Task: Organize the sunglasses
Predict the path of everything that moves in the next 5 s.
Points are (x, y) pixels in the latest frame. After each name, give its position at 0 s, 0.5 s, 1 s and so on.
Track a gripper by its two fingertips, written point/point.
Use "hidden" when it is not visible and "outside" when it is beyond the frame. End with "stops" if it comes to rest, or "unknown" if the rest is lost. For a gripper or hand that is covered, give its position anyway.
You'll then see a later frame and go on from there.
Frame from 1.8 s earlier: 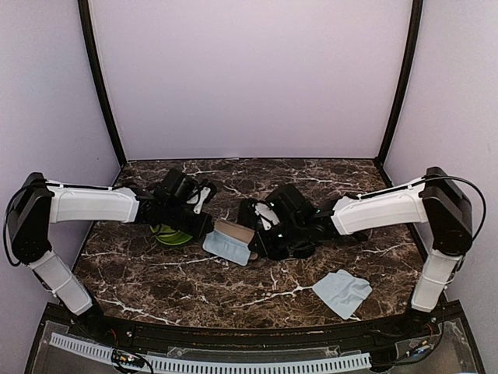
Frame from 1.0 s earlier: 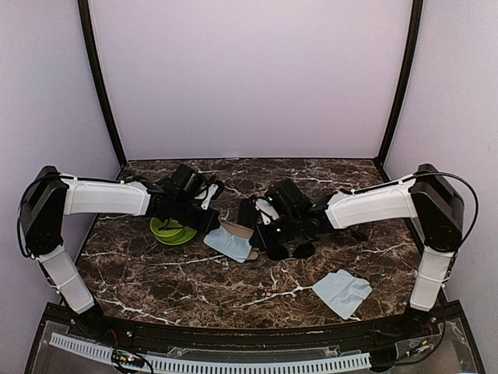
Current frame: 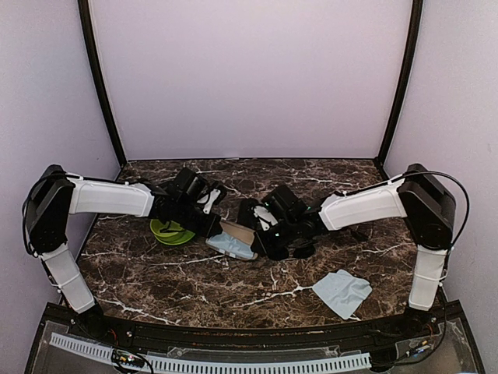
robot's left gripper: (220, 231)/(220, 231) (215, 232)/(221, 234) (208, 231)/(218, 235) (208, 243)/(217, 247) (204, 239)/(216, 245) (198, 225)/(216, 233) (198, 225)/(215, 233) (200, 225)/(217, 234) stops
robot's right gripper: (253, 249)/(253, 249) (250, 248)/(254, 247) (248, 240)/(255, 238) (251, 244)/(258, 241) (275, 228)/(285, 225) (298, 232)/(311, 229) (302, 240)/(313, 238) (308, 242)/(311, 241) (306, 239)/(314, 236) (309, 246)/(316, 244) (313, 245)/(314, 244)

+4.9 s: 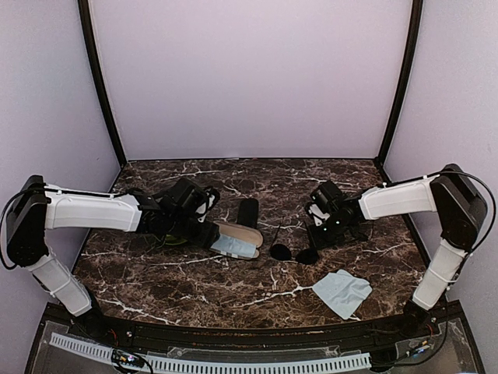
black aviator sunglasses: (294, 249) (297, 239) (292, 225) (277, 233) (274, 237) (275, 237) (277, 237) (280, 238) stops
robot's left gripper: (201, 228)/(218, 237) (199, 222)/(217, 231) (214, 210)/(232, 218) (240, 221)/(253, 237) (241, 224)/(255, 241) (228, 225)/(245, 240) (245, 232)/(259, 249) (260, 236)/(273, 256) (272, 251)/(281, 272) (265, 254)/(274, 274) (257, 250)/(269, 276)
robot's right gripper: (312, 245)/(314, 245) (315, 231)/(316, 231) (314, 207)/(315, 207) (290, 214)/(291, 213) stops

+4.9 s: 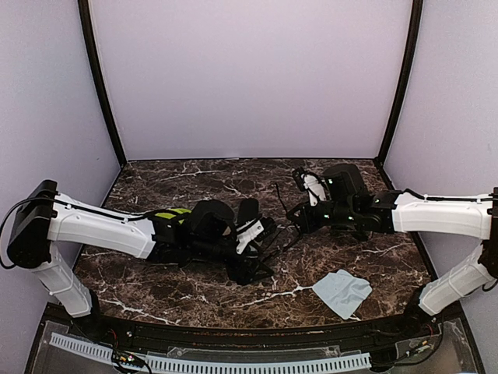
black aviator sunglasses: (282, 239) (279, 244) (279, 246) (279, 246) (280, 245) (282, 245) (282, 248) (282, 251) stops
robot's left gripper: (262, 253)/(272, 274) (263, 244)/(275, 278) (272, 244)/(282, 274) (271, 245)/(280, 267) (265, 246)/(275, 266) (264, 250)/(272, 267) (264, 252)/(271, 269) (258, 248)/(269, 276) (267, 243)/(280, 278) (276, 251)/(287, 282) (278, 256)/(286, 277)
robot's right gripper: (288, 216)/(288, 215) (285, 221)/(286, 221) (284, 224)/(284, 224) (284, 224)/(284, 224) (285, 223)/(286, 223) (288, 223)/(288, 223) (287, 226)/(287, 226) (286, 231)/(286, 231) stops

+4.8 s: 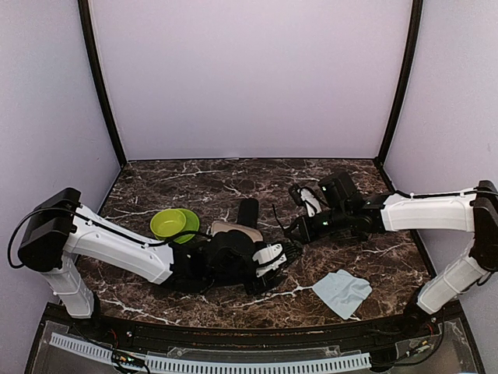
black aviator sunglasses: (282, 254) (282, 254) (283, 254) (284, 258) (286, 261) (286, 260) (285, 260) (285, 259) (286, 255) (289, 245) (289, 240)
robot's left gripper: (278, 255)/(286, 278) (279, 258)/(285, 277) (275, 254)/(285, 282) (271, 245)/(287, 279) (252, 246)/(264, 258) (250, 265)/(263, 271) (260, 269)/(272, 268) (269, 273)/(278, 267) (270, 279)/(279, 272) (268, 276)/(279, 270) (262, 254)/(278, 250)
robot's right gripper: (285, 235)/(285, 235) (286, 235)/(286, 235) (286, 233)/(286, 233) (288, 235)/(288, 235) (289, 234)/(290, 233) (294, 225)/(294, 225) (293, 228)/(293, 228) (291, 227)/(292, 227) (290, 228)/(290, 227) (303, 220)/(303, 220) (307, 219)/(307, 219)

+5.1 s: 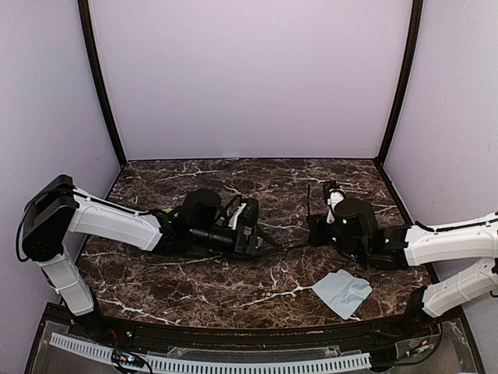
black aviator sunglasses: (289, 238) (291, 238) (292, 237) (291, 238) (289, 238) (287, 236) (286, 231) (285, 232) (282, 235) (280, 237) (277, 240)
robot's left gripper: (262, 254)/(278, 249) (268, 254)/(279, 248) (270, 253)/(279, 247) (270, 254)/(278, 247) (267, 255)/(276, 251) (262, 249)/(272, 248) (261, 246)/(271, 245) (261, 246)/(271, 245) (261, 246)/(271, 246) (261, 246)/(271, 246) (253, 243)/(261, 251)
robot's right gripper: (308, 218)/(308, 218) (310, 217)/(311, 217) (311, 215)/(311, 215) (307, 216)/(313, 216) (302, 217)/(319, 216) (309, 209)/(330, 207) (320, 197)/(338, 198) (303, 206)/(318, 205) (290, 219)/(304, 216) (286, 224)/(301, 220) (286, 215)/(301, 205)

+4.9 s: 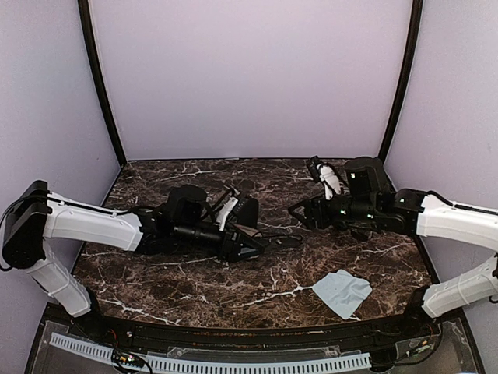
black aviator sunglasses: (279, 240) (270, 240) (263, 239) (257, 232) (252, 224) (246, 217) (244, 210) (243, 203) (241, 195) stops
robot's left gripper: (254, 242)/(262, 250) (247, 246)/(255, 249) (242, 251)/(246, 243) (235, 240)/(237, 230) (234, 232)/(235, 223) (234, 230)/(234, 221) (235, 228)/(234, 220) (237, 211)/(236, 202) stops
robot's right gripper: (289, 211)/(305, 203) (282, 233)/(294, 218) (277, 239)/(290, 225) (270, 224)/(284, 221) (258, 218)/(270, 216) (253, 206)/(267, 215) (253, 194)/(263, 209) (251, 181)/(261, 194) (251, 175)/(260, 186) stops

